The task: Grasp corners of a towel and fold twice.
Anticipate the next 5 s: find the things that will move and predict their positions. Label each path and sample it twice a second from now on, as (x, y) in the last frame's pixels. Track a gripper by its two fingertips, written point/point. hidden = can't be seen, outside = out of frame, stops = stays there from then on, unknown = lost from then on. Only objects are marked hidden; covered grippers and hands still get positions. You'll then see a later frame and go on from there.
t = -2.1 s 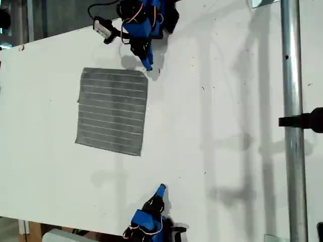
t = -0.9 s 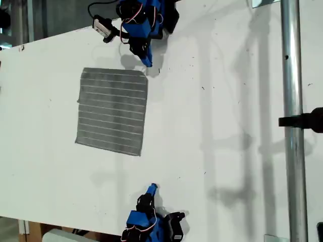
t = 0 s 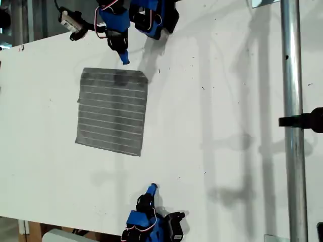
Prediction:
gray striped towel: (112, 110) (112, 110) (112, 110) (112, 110) (111, 108) (111, 108) (111, 108) (111, 108) (110, 108) (120, 109) (135, 110)
robot's left gripper: (155, 183)/(155, 184) (155, 183)/(155, 184) (155, 183)/(155, 184) (155, 183)/(155, 184) (151, 183)/(151, 183) (135, 162)/(135, 163) (127, 146)/(119, 155) (134, 141)/(127, 150) (132, 141)/(131, 143) (138, 142)/(138, 142) (156, 148)/(156, 149)
robot's right gripper: (124, 60)/(124, 60) (118, 63)/(122, 78) (127, 68)/(132, 82) (132, 71)/(135, 77) (133, 74)/(133, 74) (133, 74)/(133, 75) (133, 74)/(133, 74) (133, 74)/(133, 74) (133, 74)/(133, 74) (135, 73)/(135, 73) (148, 72)/(148, 72)

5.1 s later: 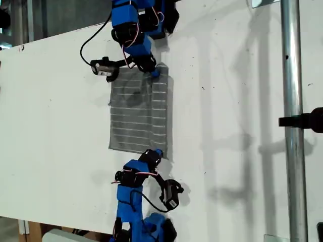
gray striped towel: (139, 110) (129, 109) (119, 108) (119, 107) (122, 110) (122, 111) (122, 111) (122, 111) (122, 114) (122, 120) (126, 116)
robot's left gripper: (161, 154)/(161, 154) (139, 151)/(139, 151) (104, 140)/(104, 140) (116, 143)/(116, 143) (129, 144)/(129, 146) (119, 155)/(116, 166) (146, 176)/(146, 176) (157, 180)/(157, 180) stops
robot's right gripper: (154, 71)/(154, 72) (133, 72)/(133, 72) (103, 68)/(103, 68) (114, 74)/(114, 74) (122, 68)/(122, 72) (118, 54)/(116, 65) (122, 50)/(116, 64) (124, 51)/(116, 62) (125, 61)/(119, 74) (122, 76)/(117, 88) (125, 84)/(125, 84)

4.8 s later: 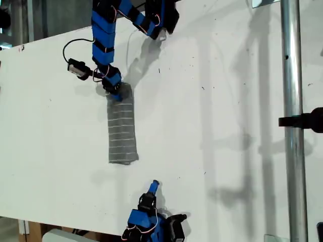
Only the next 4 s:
gray striped towel: (122, 124) (131, 104) (136, 101) (132, 108) (128, 114) (132, 116) stops
robot's left gripper: (157, 180)/(157, 180) (157, 180)/(157, 180) (158, 181)/(158, 181) (158, 181)/(158, 181) (158, 181)/(158, 181) (158, 181)/(158, 181) (159, 182)/(159, 183) (160, 184)/(160, 185) (163, 185)/(162, 186)
robot's right gripper: (120, 90)/(119, 94) (132, 68)/(132, 69) (127, 89)/(127, 90) (126, 117)/(126, 118) (100, 125)/(99, 129) (93, 121)/(93, 123) (135, 69)/(135, 69) (150, 60)/(149, 61) (155, 60)/(154, 64)

